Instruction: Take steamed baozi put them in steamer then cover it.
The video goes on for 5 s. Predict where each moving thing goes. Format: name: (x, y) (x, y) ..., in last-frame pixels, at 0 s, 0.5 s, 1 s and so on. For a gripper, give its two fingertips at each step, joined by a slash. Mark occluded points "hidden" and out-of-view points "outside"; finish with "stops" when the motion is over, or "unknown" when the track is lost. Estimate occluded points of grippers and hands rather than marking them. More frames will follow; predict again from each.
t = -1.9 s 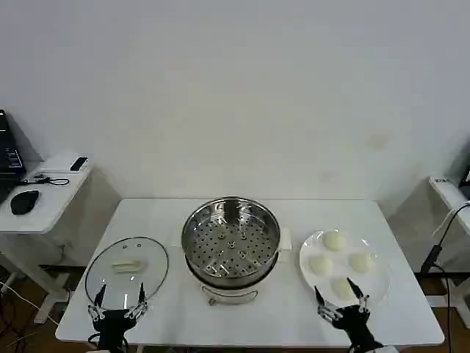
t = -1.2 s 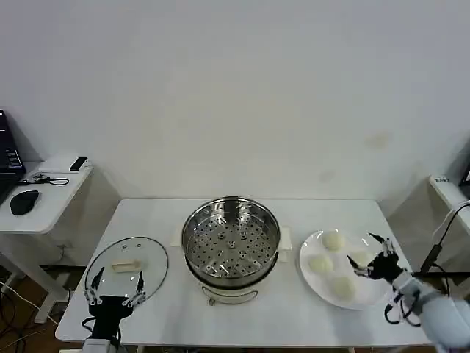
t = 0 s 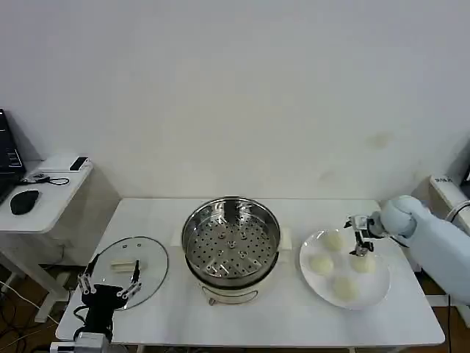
white steamed baozi: (333, 240) (333, 240) (333, 240) (315, 219) (297, 197) (279, 175) (251, 195) (229, 213) (230, 218) stops
robot's left gripper: (105, 252)/(138, 258) (102, 253)/(136, 259) (102, 254)/(135, 259) (104, 253)/(138, 259) (104, 252)/(138, 258) (99, 251)/(133, 256) (92, 252)/(127, 257) (92, 253)/(126, 257) (92, 254)/(126, 258) (96, 250)/(131, 255) (105, 243)/(139, 249)
robot's right gripper: (345, 253)/(341, 232) (337, 252)/(333, 232) (335, 251)/(332, 236) (336, 246)/(333, 231) (329, 209)/(325, 193) (278, 187)/(270, 171) (242, 213)/(229, 201) (235, 222)/(220, 214) (240, 227)/(218, 218) (242, 213)/(220, 201) (302, 210)/(286, 189)

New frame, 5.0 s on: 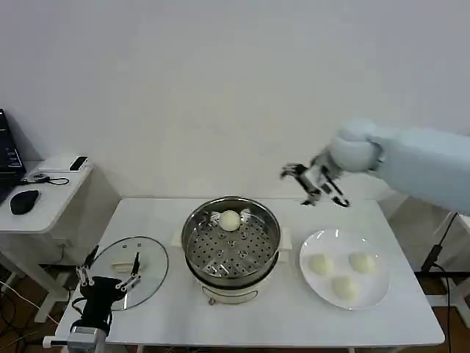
white steamed baozi: (321, 264) (321, 264) (321, 264) (321, 264) (321, 264) (324, 250) (309, 214) (262, 204) (227, 219) (206, 237) (205, 238)
robot's left gripper: (105, 243)/(139, 249) (108, 241)/(142, 248) (106, 243)/(139, 250) (107, 244)/(140, 251) (105, 245)/(138, 251) (106, 242)/(140, 249) (108, 237)/(142, 244) (101, 234)/(137, 241) (97, 235)/(133, 241) stops
robot's right gripper: (302, 210)/(286, 189) (332, 257)/(322, 233) (330, 274)/(323, 250) (325, 277)/(320, 255) (321, 275)/(318, 260) (325, 263)/(322, 250) (312, 218)/(310, 203) (258, 210)/(256, 193) (216, 239)/(215, 223) (205, 249)/(204, 232) (204, 250)/(203, 226)

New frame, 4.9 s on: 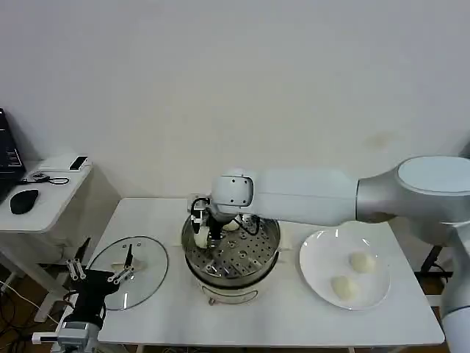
white steamed baozi: (344, 288) (344, 288) (344, 288) (344, 288) (344, 288) (344, 288) (344, 288) (348, 277) (336, 265) (299, 250) (262, 235)
robot's left gripper: (96, 236)/(131, 242) (99, 235)/(135, 241) (103, 236)/(139, 242) (106, 240)/(141, 247) (109, 244)/(143, 252) (107, 245)/(141, 252) (105, 246)/(139, 252) (105, 246)/(139, 253) (106, 245)/(140, 252) (103, 245)/(138, 251) (96, 246)/(131, 251)
robot's right gripper: (204, 251)/(203, 227) (215, 239)/(213, 214) (273, 226)/(266, 201) (332, 253)/(325, 228) (357, 293)/(349, 267) (353, 302)/(346, 277) (344, 301)/(338, 279) (344, 298)/(339, 279) (344, 265)/(339, 246) (315, 218)/(310, 199) (260, 220)/(251, 202)

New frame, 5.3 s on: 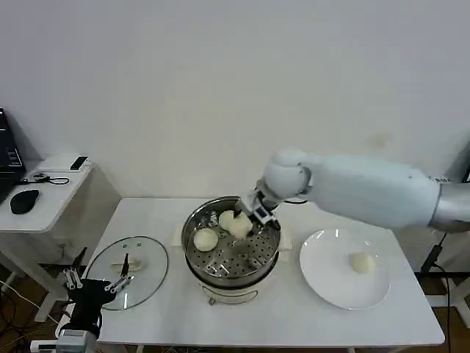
white steamed baozi: (240, 226) (232, 247) (228, 260) stops
white steamed baozi: (362, 262) (362, 262) (362, 262) (362, 262) (362, 262) (362, 262) (362, 262) (362, 262) (362, 262) (359, 248) (355, 234)
robot's left gripper: (92, 245)/(128, 251) (89, 247)/(124, 251) (89, 247)/(125, 251) (92, 244)/(128, 249) (97, 242)/(132, 248) (101, 243)/(135, 250) (101, 247)/(134, 253) (100, 247)/(133, 254) (99, 247)/(132, 253) stops
robot's right gripper: (243, 242)/(231, 225) (235, 268)/(219, 254) (238, 273)/(216, 257) (241, 247)/(221, 229) (280, 225)/(267, 203) (340, 246)/(333, 223) (368, 267)/(363, 244) (372, 276)/(366, 253) (364, 275)/(359, 254) (364, 273)/(360, 256) (363, 258)/(360, 241)

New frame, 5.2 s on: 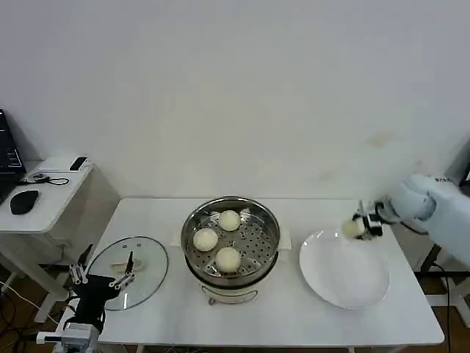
white steamed baozi: (354, 229) (295, 218) (256, 219) (251, 231) (251, 235) stops
robot's left gripper: (98, 242)/(132, 249) (98, 240)/(133, 246) (95, 240)/(130, 246) (95, 240)/(130, 246) (95, 242)/(130, 248) (95, 242)/(130, 247) (94, 240)/(128, 246) (101, 254)/(124, 268) (110, 265)/(121, 281) (118, 252)/(124, 268) (127, 246)/(132, 261)
robot's right gripper: (351, 239)/(348, 222) (293, 215)/(290, 196) (251, 231)/(250, 212) (251, 244)/(250, 226) (249, 244)/(249, 220) (244, 219)/(247, 193) (240, 188)/(258, 166) (328, 190)/(357, 181) (364, 231)/(395, 227) (367, 252)/(398, 249) (365, 259)/(396, 256)

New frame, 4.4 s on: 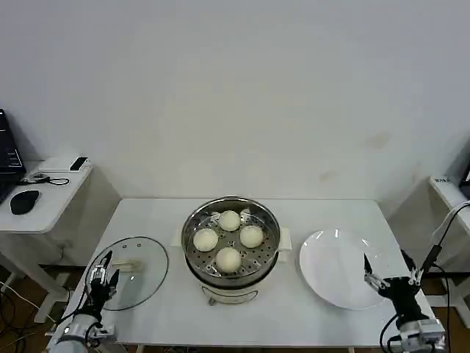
glass lid with cream handle: (127, 273) (127, 272) (127, 272) (121, 268) (111, 260) (108, 244) (132, 227) (181, 220) (213, 227) (229, 232) (231, 234)
robot's left gripper: (116, 255)/(123, 271) (126, 247)/(131, 263) (128, 247)/(128, 247) (127, 248)/(127, 248) (117, 242)/(117, 242) (102, 220)/(102, 220) (133, 201)/(133, 201) (187, 195)/(187, 195) (215, 200)/(215, 200) (235, 206)/(235, 206) (237, 209)/(237, 209)
robot's right gripper: (368, 249)/(399, 246) (365, 259)/(396, 256) (365, 262)/(396, 259) (363, 262)/(394, 258) (360, 261)/(391, 257) (360, 264)/(390, 259) (360, 268)/(390, 262) (357, 268)/(387, 262) (350, 270)/(380, 263) (345, 272)/(373, 264) (341, 273)/(369, 265)

